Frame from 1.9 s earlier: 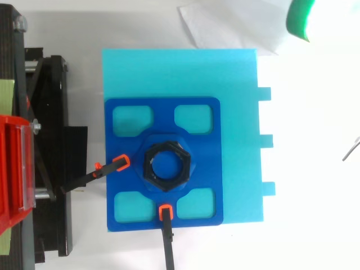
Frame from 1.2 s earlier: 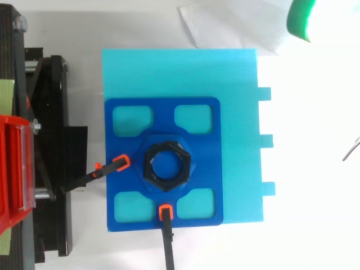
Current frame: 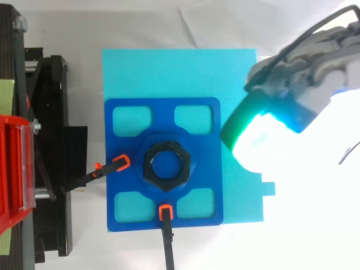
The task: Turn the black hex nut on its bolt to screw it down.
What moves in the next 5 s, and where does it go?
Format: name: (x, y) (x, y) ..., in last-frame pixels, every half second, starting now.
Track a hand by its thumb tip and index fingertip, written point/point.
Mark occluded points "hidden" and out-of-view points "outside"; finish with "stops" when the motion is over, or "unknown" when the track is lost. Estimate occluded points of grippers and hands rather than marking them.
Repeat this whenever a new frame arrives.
five-fingered robot hand: (359, 217)/(251, 156) (264, 269)/(150, 201) (213, 269)/(118, 217) (194, 269)/(114, 222) (175, 269)/(109, 228) (163, 269)/(108, 229) (158, 269)/(112, 224) (156, 265)/(113, 219) (160, 260)/(118, 211) (162, 254)/(117, 206) (160, 249)/(115, 202)

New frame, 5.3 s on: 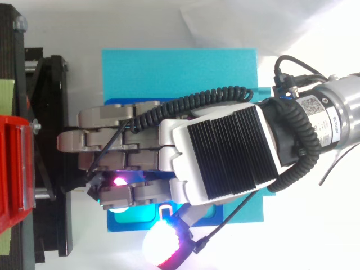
five-fingered robot hand: (159, 246)/(114, 199) (160, 251)/(115, 205) (165, 244)/(120, 198) (172, 227)/(125, 183) (177, 203)/(131, 161) (184, 173)/(137, 132) (184, 196)/(132, 154) (179, 244)/(128, 202) (172, 244)/(125, 203) (169, 238)/(123, 197) (173, 227)/(126, 188)

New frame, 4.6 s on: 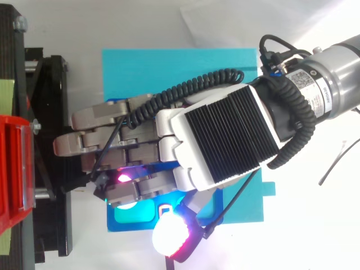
five-fingered robot hand: (169, 237)/(123, 196) (174, 225)/(126, 186) (179, 213)/(130, 176) (193, 189)/(138, 149) (202, 178)/(142, 136) (199, 204)/(137, 162) (191, 231)/(130, 190) (184, 245)/(125, 204) (180, 240)/(122, 200) (177, 234)/(120, 196) (180, 240)/(123, 203)

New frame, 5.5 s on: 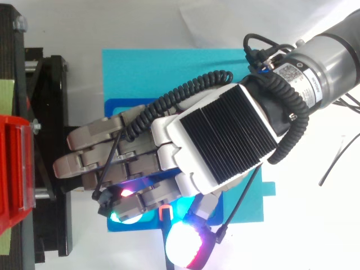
five-fingered robot hand: (182, 247)/(126, 211) (189, 236)/(133, 202) (189, 227)/(133, 192) (193, 216)/(134, 183) (203, 204)/(137, 174) (213, 192)/(141, 165) (223, 180)/(144, 155) (206, 235)/(125, 213) (199, 253)/(120, 230) (195, 240)/(121, 217) (192, 220)/(126, 195)

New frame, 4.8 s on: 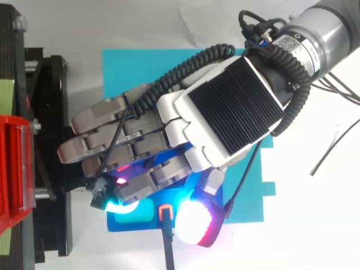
five-fingered robot hand: (192, 225)/(121, 201) (193, 212)/(133, 185) (196, 220)/(134, 195) (195, 232)/(130, 208) (191, 237)/(125, 215) (188, 230)/(125, 209) (189, 218)/(128, 196) (193, 208)/(133, 185) (197, 196)/(136, 174) (201, 180)/(140, 157) (206, 165)/(145, 141)

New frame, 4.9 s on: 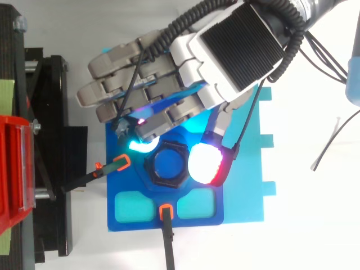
five-fingered robot hand: (204, 165)/(143, 141) (214, 163)/(150, 140) (217, 187)/(147, 169) (206, 223)/(130, 209) (198, 231)/(120, 218) (198, 215)/(126, 200) (199, 203)/(131, 186) (201, 193)/(134, 178) (204, 185)/(136, 172) (210, 167)/(139, 153) (228, 150)/(144, 129)

